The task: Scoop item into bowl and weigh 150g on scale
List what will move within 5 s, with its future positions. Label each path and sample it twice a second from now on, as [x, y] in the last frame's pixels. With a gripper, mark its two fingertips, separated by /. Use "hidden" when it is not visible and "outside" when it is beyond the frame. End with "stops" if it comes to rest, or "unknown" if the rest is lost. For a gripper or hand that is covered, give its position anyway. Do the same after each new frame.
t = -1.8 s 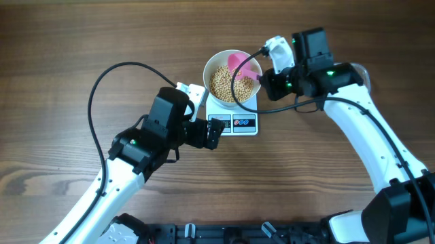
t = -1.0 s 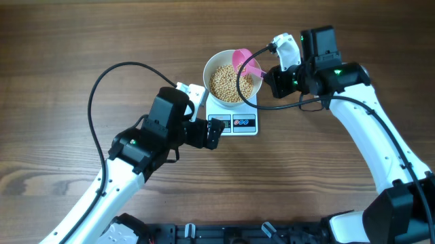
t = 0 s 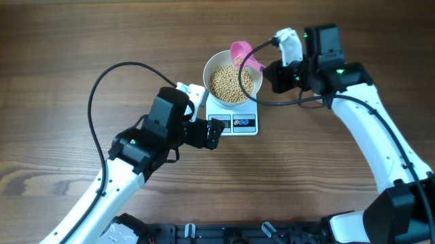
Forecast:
pink plastic scoop: [245, 56] [319, 35] [352, 63] [358, 78] [352, 86] [346, 90] [343, 92] stops
robot's right gripper: [267, 71]/[267, 71] [335, 59]/[335, 59] [368, 84]/[368, 84] [362, 92]/[362, 92] [354, 86]/[366, 95] [349, 76]/[376, 96] [358, 67]/[388, 86] [359, 64]/[389, 83] [359, 64]/[389, 83] [359, 64]/[389, 83] [357, 64]/[395, 78]

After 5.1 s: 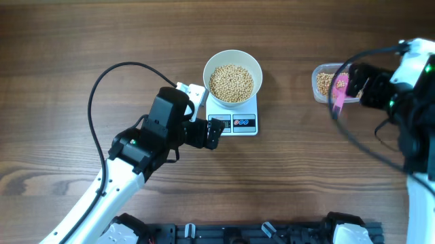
robot's right gripper: [352, 68]/[394, 76] [354, 94]/[405, 92] [343, 113]/[390, 114] [337, 118]/[381, 119] [337, 119]/[381, 120] [337, 117]/[382, 119] [329, 120]/[372, 120] [312, 127]/[351, 120] stops

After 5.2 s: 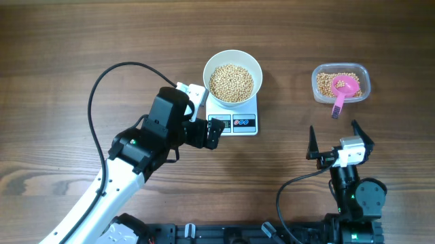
robot's left gripper: [192, 115]/[224, 126] [192, 115]/[224, 126] [192, 115]/[224, 126] [192, 115]/[224, 126] [185, 129]/[217, 139] [169, 135]/[203, 150] [153, 128]/[185, 138] [155, 127]/[188, 144] [145, 119]/[180, 134] [135, 117]/[171, 130] [120, 125]/[155, 128]

